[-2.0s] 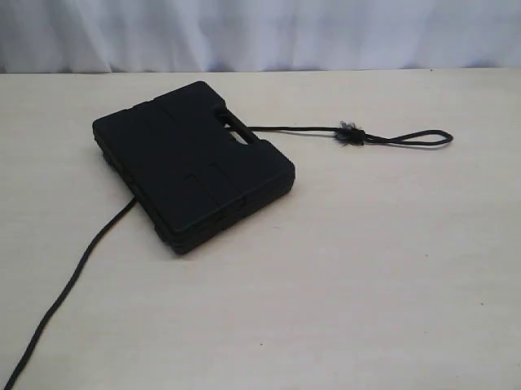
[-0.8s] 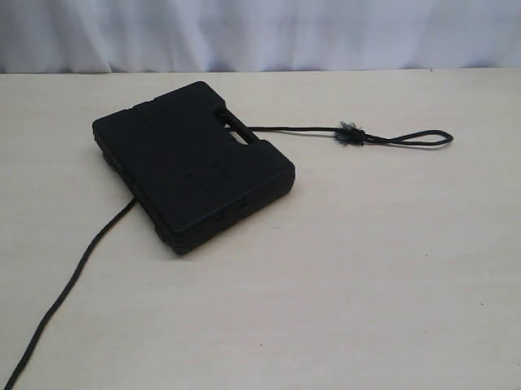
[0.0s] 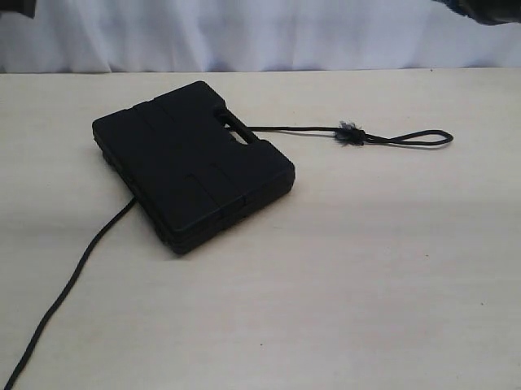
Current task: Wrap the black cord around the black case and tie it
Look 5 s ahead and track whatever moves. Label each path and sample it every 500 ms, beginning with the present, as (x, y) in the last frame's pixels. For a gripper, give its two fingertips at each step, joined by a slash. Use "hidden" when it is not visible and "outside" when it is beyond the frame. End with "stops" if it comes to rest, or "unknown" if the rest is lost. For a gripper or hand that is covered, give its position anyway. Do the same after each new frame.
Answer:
black plastic case: (193, 166) (193, 166) (193, 166) (193, 166) (208, 157) (223, 148) (241, 148) (244, 139) (240, 133) (234, 133) (226, 133)
black cord with loop: (216, 184) (216, 184) (216, 184) (216, 184) (231, 175) (245, 167) (265, 165) (274, 165) stops
robot's left gripper: (2, 9)/(2, 9) (102, 54)/(102, 54) (103, 81)/(121, 109) (29, 74)/(60, 105) (37, 73)/(68, 102) (45, 74)/(77, 102) (56, 75)/(89, 101) (121, 90)/(154, 120) (212, 152)/(236, 187) (240, 164)/(262, 199) (220, 158)/(249, 195)
robot's right gripper: outside (516, 29)/(519, 28) (254, 105)/(268, 98) (237, 128)/(259, 115) (237, 140)/(252, 132) (271, 136)/(281, 134) (295, 137)/(306, 136) (292, 108)/(304, 107) (277, 90)/(291, 91) (273, 89)/(288, 91) (265, 87)/(280, 90)

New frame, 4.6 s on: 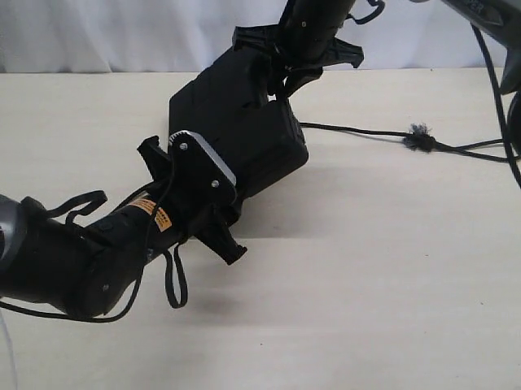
black plastic case: (233, 133) (224, 133) (215, 133) (207, 128) (207, 128) (217, 135) stops
black cord with loop: (275, 165) (273, 166) (271, 166) (270, 167) (270, 167) (270, 167) (270, 167) (270, 167) (268, 167) (255, 169) (241, 177)
robot's left gripper: (221, 159)/(247, 191) (219, 148)/(257, 196) (215, 148)/(252, 213) (198, 137)/(239, 195) (197, 139)/(234, 185) (205, 145)/(238, 189) stops
robot's right gripper: (268, 89)/(283, 91) (265, 87)/(279, 90) (242, 85)/(257, 90) (229, 78)/(244, 84) (232, 78)/(247, 84) (265, 53)/(274, 57) (329, 24)/(365, 31) (425, 137)/(440, 117) (425, 156)/(433, 143) (374, 127)/(379, 127) (312, 166)/(341, 173)

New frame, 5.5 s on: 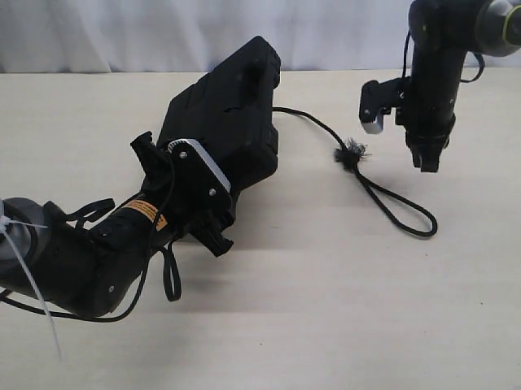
black plastic case: (217, 135) (217, 135) (217, 135) (217, 135) (215, 133) (212, 129) (207, 132) (201, 130) (197, 128) (208, 133) (217, 137)
black cord with loop: (239, 178) (227, 181) (215, 184) (213, 184) (212, 185) (211, 186) (205, 177) (208, 167) (211, 156) (211, 151) (207, 150)
robot's left gripper: (205, 147)/(238, 191) (205, 147)/(238, 191) (205, 147)/(238, 191) (205, 147)/(238, 191) (205, 147)/(238, 191) (201, 144)/(238, 185) (169, 162)/(209, 196) (160, 159)/(202, 190) (152, 158)/(195, 185) (165, 160)/(205, 190) (182, 167)/(218, 202)
robot's right gripper: (418, 166)/(418, 160) (407, 235)/(406, 233) (335, 213)/(335, 210) (327, 183)/(318, 163) (330, 192)/(311, 167) (315, 192)/(311, 186) (294, 182)/(294, 176) (306, 162)/(309, 157) (307, 144)/(312, 141) (298, 129)/(302, 126) (263, 132)/(267, 129)

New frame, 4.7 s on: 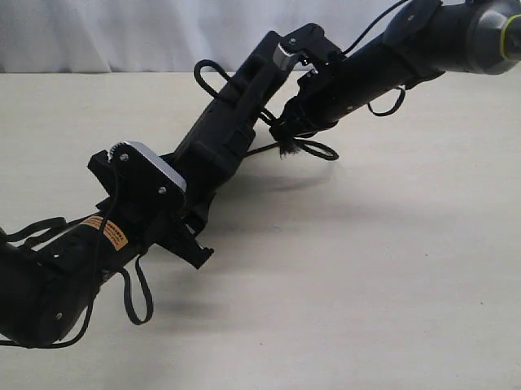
black plastic case: (216, 136) (218, 137) (221, 139) (220, 138) (220, 137) (219, 137) (219, 136) (218, 135) (252, 186) (260, 198) (260, 198)
black cord with loop: (210, 149) (204, 150) (202, 152) (202, 151) (202, 151) (202, 150) (202, 150) (202, 148) (199, 161) stops
robot's left gripper: (179, 165)/(216, 199) (174, 164)/(211, 196) (183, 167)/(217, 202) (177, 163)/(224, 205) (169, 159)/(221, 207) (25, 59)/(114, 74) (98, 107)/(151, 90) (193, 92)/(196, 88) (193, 91)/(194, 90) (205, 66)/(206, 65) (203, 68)/(204, 68)
robot's right gripper: (274, 134)/(278, 131) (260, 120)/(265, 117) (259, 121)/(264, 118) (260, 119)/(264, 116) (260, 115)/(266, 112) (260, 115)/(266, 112) (260, 115)/(266, 112) (258, 115)/(268, 111) (335, 116)/(371, 90) (283, 123)/(303, 99) (234, 132)/(250, 105)

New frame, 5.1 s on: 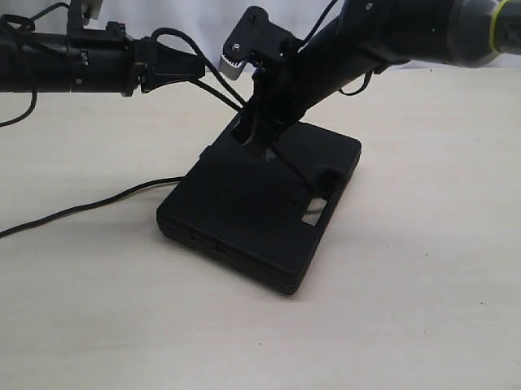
black cord with loop: (198, 159) (198, 158) (196, 154) (195, 150) stops
robot's left gripper: (203, 68)/(204, 68) (120, 83)/(151, 89) (28, 197)/(73, 190) (39, 226)/(82, 216) (45, 154)/(84, 147) (39, 165)/(71, 156) (53, 187)/(74, 165) (56, 182)/(74, 160) (61, 175)/(69, 165) (62, 172)/(70, 162) (64, 179)/(73, 170)
robot's right gripper: (235, 136)/(250, 113) (240, 125)/(244, 121) stops

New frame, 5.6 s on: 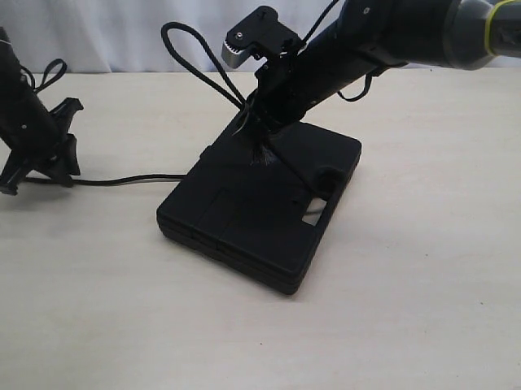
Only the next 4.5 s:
black plastic case: (260, 198) (260, 198) (260, 198) (260, 198) (260, 198) (260, 198) (260, 198) (258, 199) (252, 199) (250, 198)
black cord with loop: (194, 147) (194, 148) (194, 148) (194, 149) (194, 149) (194, 149) (194, 149) (194, 144) (199, 134) (212, 128)
robot's left gripper: (72, 183)/(79, 174) (72, 189)/(79, 180) (71, 189)/(78, 180) (69, 189)/(76, 180) (56, 187)/(64, 178) (59, 184)/(60, 183) (59, 184)/(60, 183) (62, 163)/(63, 162) (64, 101)/(65, 102) (129, 90)/(129, 91)

